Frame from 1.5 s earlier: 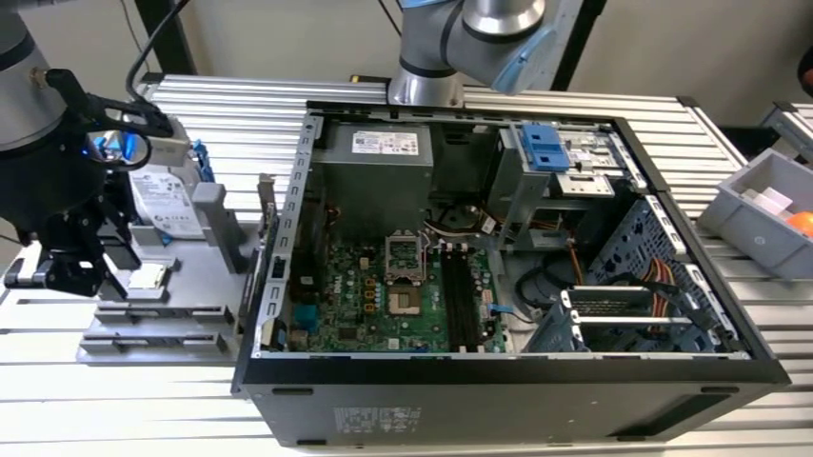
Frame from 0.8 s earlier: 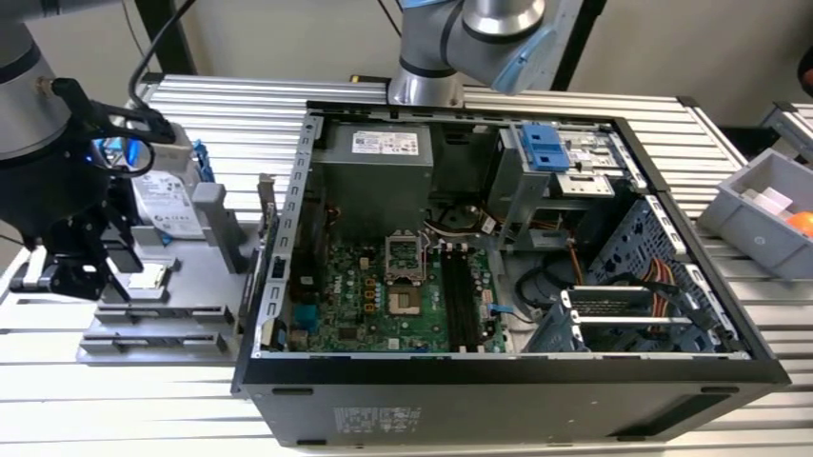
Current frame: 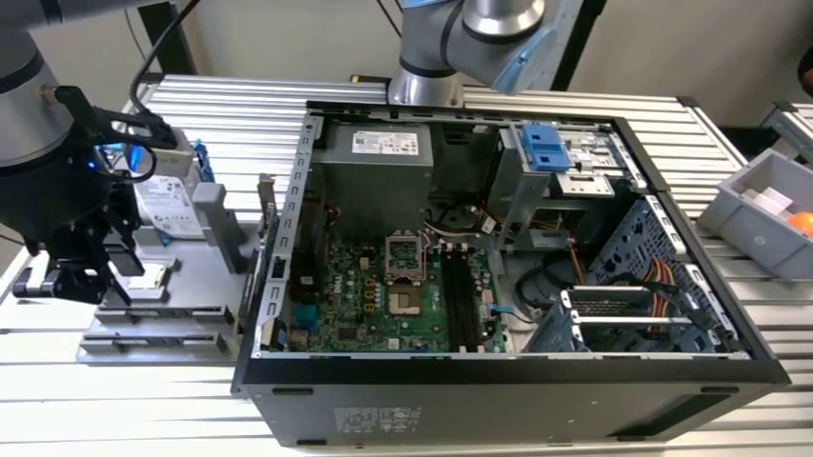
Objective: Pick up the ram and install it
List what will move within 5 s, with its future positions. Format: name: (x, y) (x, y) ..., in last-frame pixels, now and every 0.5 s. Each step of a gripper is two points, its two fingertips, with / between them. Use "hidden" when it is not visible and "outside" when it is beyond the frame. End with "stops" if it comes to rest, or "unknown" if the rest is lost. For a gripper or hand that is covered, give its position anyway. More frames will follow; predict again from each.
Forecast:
gripper: (137, 246)/(101, 321) (137, 249)/(102, 325) (138, 252)/(102, 329) (138, 255)/(102, 332) (139, 257)/(104, 334) (140, 259)/(105, 336) (141, 261)/(107, 337) (142, 262)/(108, 338) (144, 264)/(110, 340) (145, 270)/(112, 346) (146, 278)/(113, 355)

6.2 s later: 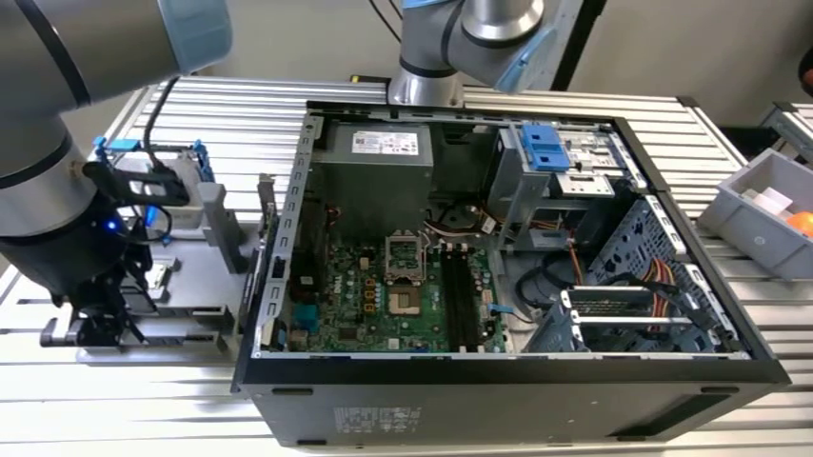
gripper: (149, 284)/(117, 361) (150, 286)/(119, 362) (152, 288)/(121, 364) (154, 291)/(124, 366) (157, 293)/(127, 368) (159, 296)/(130, 370) (162, 298)/(134, 371) stops

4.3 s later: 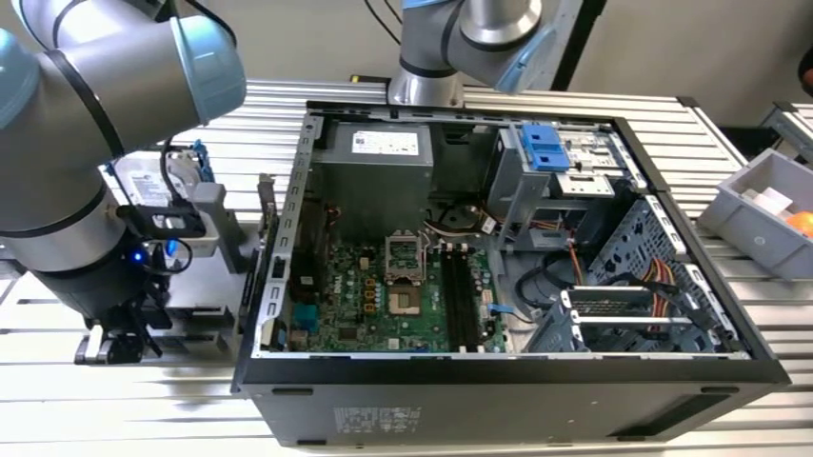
gripper: (165, 302)/(137, 375) (165, 301)/(138, 374) (166, 295)/(141, 368) (165, 298)/(140, 371) (164, 302)/(138, 376) (164, 302)/(138, 376) (158, 332)/(151, 350) (156, 342)/(156, 342) stops

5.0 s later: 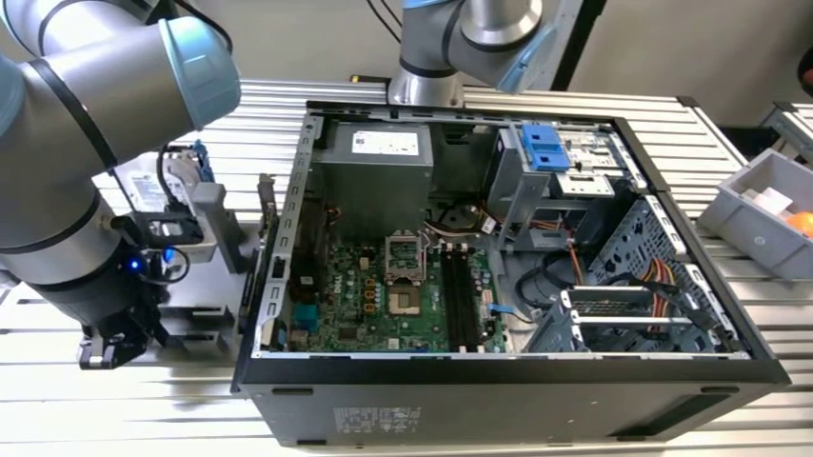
RAM stick: (151, 343) (151, 343) (151, 341) (150, 339) (147, 336) (145, 332) (142, 329) (140, 327) (139, 326) stops
gripper: (156, 342)/(156, 342) (156, 342)/(156, 342) (156, 342)/(156, 342) (153, 339)/(153, 339) (150, 335)/(150, 335) (147, 331)/(147, 331) (145, 329)/(145, 329) (144, 327)/(144, 327) (143, 327)/(143, 327) stops

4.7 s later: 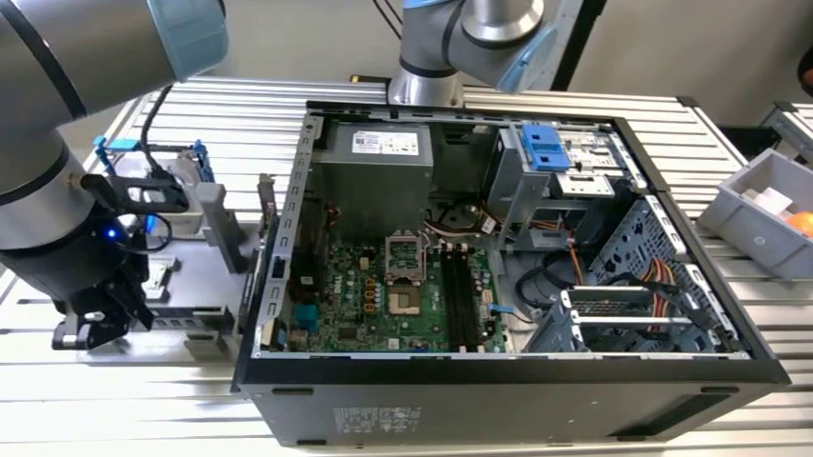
RAM stick: (137, 324) (135, 320) (132, 317) (129, 314) (127, 310) (124, 307) (121, 303) (118, 300) (116, 296) (113, 293) (111, 289)
gripper: (141, 324)/(141, 324) (138, 321)/(138, 321) (135, 317)/(135, 317) (132, 314)/(132, 314) (129, 310)/(129, 310) (125, 306)/(125, 306) (122, 302)/(122, 302) (119, 298)/(119, 298) (116, 295)/(116, 295) (114, 292)/(114, 292) (111, 288)/(111, 288)

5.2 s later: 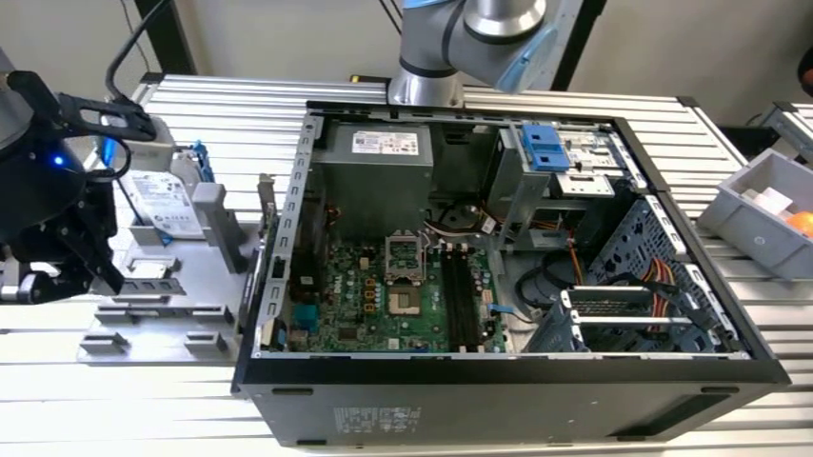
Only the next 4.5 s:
RAM stick: (110, 288) (108, 284) (106, 279) (103, 275) (100, 271) (97, 266) (93, 261) (89, 256) (85, 251) (83, 246)
gripper: (109, 287)/(109, 287) (107, 283)/(107, 283) (103, 280)/(103, 280) (100, 275)/(100, 275) (96, 270)/(96, 270) (92, 265)/(92, 265) (87, 260)/(87, 260) (83, 255)/(83, 255) (78, 249)/(78, 249) (73, 244)/(73, 244)

